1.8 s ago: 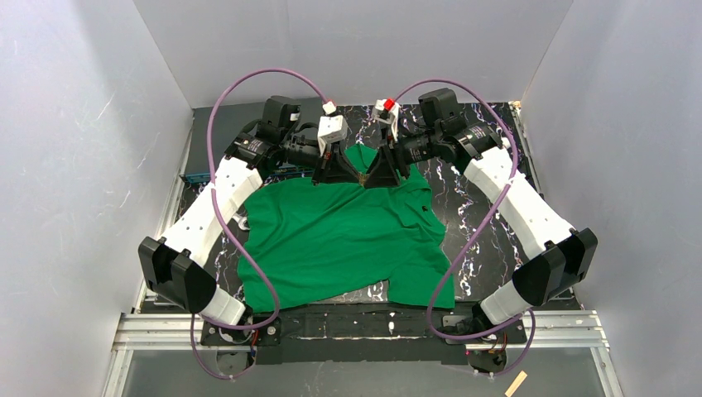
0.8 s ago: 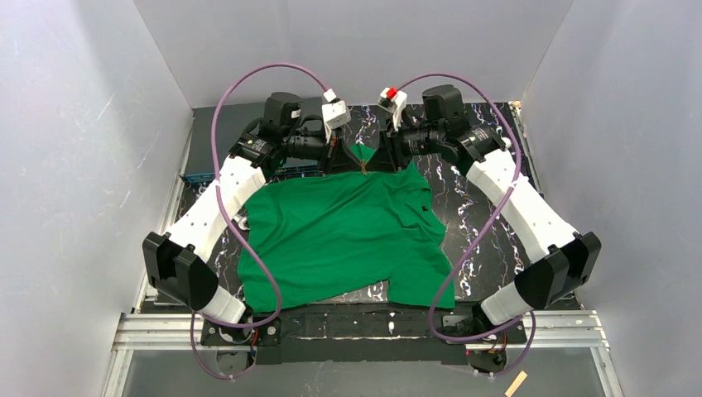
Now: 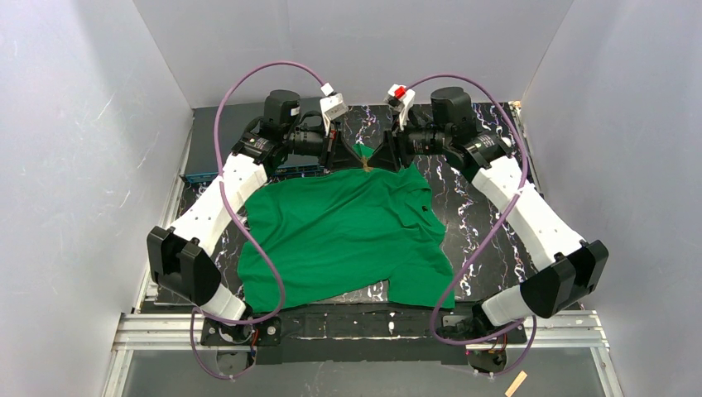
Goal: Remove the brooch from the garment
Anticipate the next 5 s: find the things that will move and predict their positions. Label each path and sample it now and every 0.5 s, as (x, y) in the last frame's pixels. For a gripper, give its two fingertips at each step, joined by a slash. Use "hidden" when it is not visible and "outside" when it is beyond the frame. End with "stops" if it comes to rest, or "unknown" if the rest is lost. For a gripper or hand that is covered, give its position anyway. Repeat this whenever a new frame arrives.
leaf-shaped brooch: (366, 165) (370, 170) (372, 171) (372, 170) (372, 170) (371, 170) (420, 174) (474, 179) hidden hidden hidden
robot's left gripper: (365, 165)/(365, 165) (367, 171)/(367, 171) (368, 171)/(368, 171) (368, 172)/(368, 172) (368, 171)/(368, 171) (365, 161)/(368, 181) (335, 153)/(352, 171) (312, 163)/(337, 175) (312, 172)/(336, 182) stops
robot's right gripper: (367, 162)/(373, 153) (374, 152)/(379, 144) (376, 167)/(379, 159) (375, 166)/(377, 161) (375, 165)/(376, 163) (376, 162)/(376, 162) (427, 159)/(427, 159) (494, 184)/(494, 184) (512, 196)/(512, 196) (523, 199)/(523, 199) (527, 204)/(527, 204)

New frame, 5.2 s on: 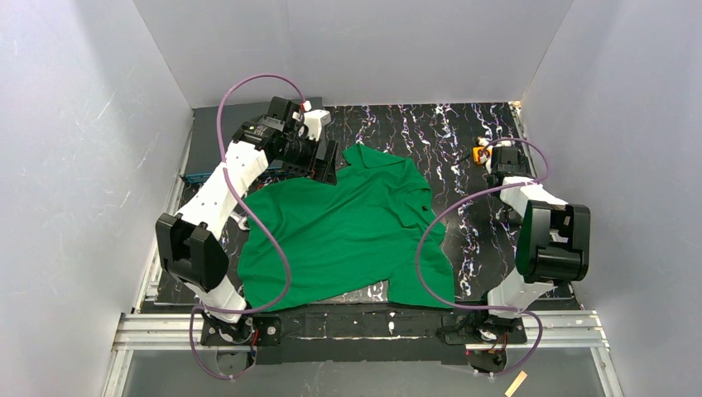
robot's left gripper: (313, 173)/(337, 182) (313, 171)/(338, 180) (313, 170)/(337, 181) (313, 170)/(337, 181) (314, 170)/(337, 182) (316, 177)/(335, 194) (310, 177)/(328, 196) (303, 174)/(323, 193) stops
robot's right gripper: (527, 204)/(527, 204) (526, 206)/(526, 206) (522, 210)/(526, 208) (516, 207)/(522, 205) (503, 203)/(512, 199) (447, 177)/(461, 171) (400, 169)/(411, 164) (411, 158)/(415, 156) (394, 154)/(402, 149) (374, 154)/(381, 147) (370, 161)/(378, 155)

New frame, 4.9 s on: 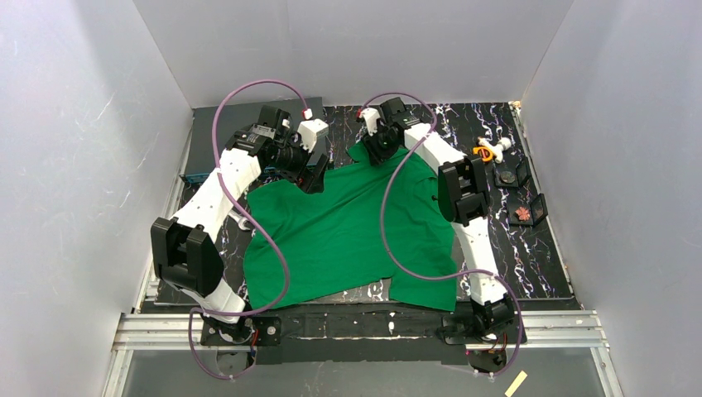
green T-shirt: (354, 228) (354, 228) (356, 226) (357, 224) (360, 219) (362, 216) (362, 216) (363, 216) stops
robot's left gripper: (304, 172)/(324, 189) (303, 172)/(323, 190) (302, 172)/(322, 189) (298, 173)/(319, 191) (291, 176)/(313, 192) (289, 187)/(309, 204) (282, 233)/(295, 256) (277, 263)/(284, 290) (283, 269)/(286, 297) (295, 270)/(297, 298) (290, 199)/(310, 218)
robot's right gripper: (370, 163)/(378, 157) (376, 159)/(376, 158) (390, 133)/(390, 133) (394, 123)/(394, 123) (393, 107)/(394, 107) (397, 110)/(417, 90) (429, 168)/(448, 148) (439, 224)/(455, 207) (456, 238)/(471, 220) (460, 230)/(477, 210) (448, 169)/(471, 149)

